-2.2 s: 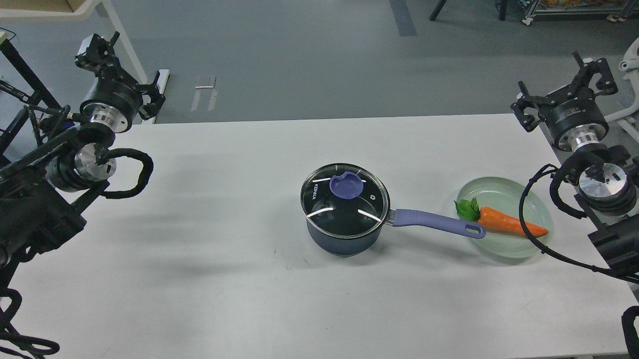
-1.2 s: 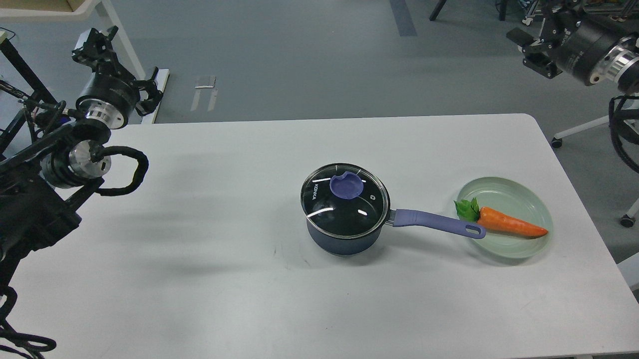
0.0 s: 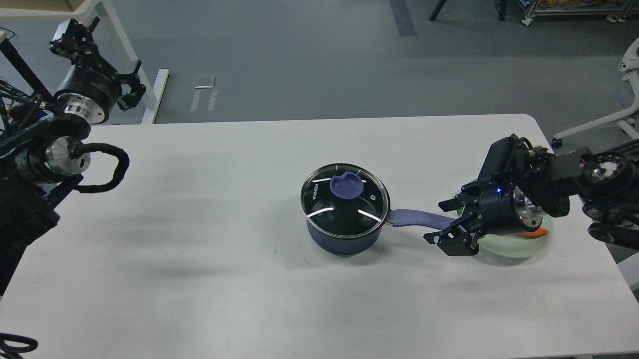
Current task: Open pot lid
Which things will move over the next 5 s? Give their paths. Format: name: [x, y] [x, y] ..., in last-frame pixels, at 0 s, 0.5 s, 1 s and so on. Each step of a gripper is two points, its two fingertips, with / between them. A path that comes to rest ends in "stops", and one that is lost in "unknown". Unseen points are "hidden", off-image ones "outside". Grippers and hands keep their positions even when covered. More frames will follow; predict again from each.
glass lid with purple knob: [345, 200] [345, 200] [347, 194] [350, 182] [344, 185] [339, 188] [334, 192] stops
blue saucepan with purple handle: [355, 211] [355, 211] [357, 206] [360, 196] [355, 198] [350, 201] [345, 204] stops
robot's left gripper: [97, 21]/[136, 60] [100, 21]/[138, 60] [136, 3]/[165, 47] [262, 24]/[248, 54] [331, 123]/[303, 104] [350, 171]/[326, 139] [347, 190]/[327, 162] [346, 195]/[327, 167] [342, 197]/[324, 169] [340, 197]/[321, 169] [340, 198]/[328, 180]
robot's right gripper: [428, 238]/[442, 210] [431, 239]/[444, 215] [437, 233]/[445, 219] [434, 231]/[440, 221] [432, 230]/[436, 223] [426, 231]/[430, 224] [420, 236]/[424, 228] stops

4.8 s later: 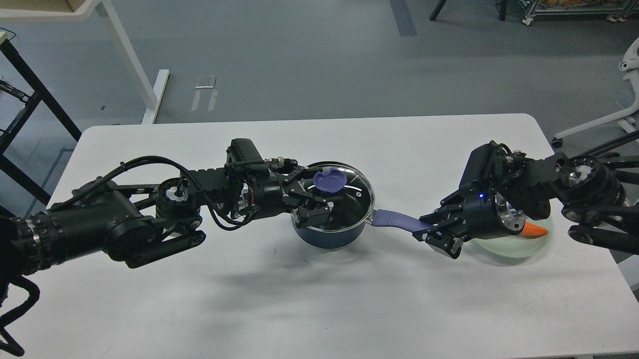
glass lid with purple knob: [332, 196] [338, 194] [272, 168] [198, 190] [164, 212] stops
robot's left gripper: [341, 199]/[327, 179] [340, 189]/[330, 176] [272, 163]/[262, 150] [187, 191]/[176, 181] [164, 208]/[151, 197] [168, 212]/[144, 193] [161, 143]/[128, 135] [152, 47]/[142, 78] [176, 28]/[189, 69] [155, 32]/[187, 69] [140, 24]/[176, 61]
robot's right gripper: [418, 235]/[421, 227] [418, 234]/[422, 226] [420, 234]/[423, 226] [420, 233]/[424, 225] [422, 232]/[426, 224] [421, 233]/[427, 220] [418, 235]/[435, 203] [413, 94]/[444, 84] outside/[497, 21] outside/[473, 42] [506, 20]/[464, 55]

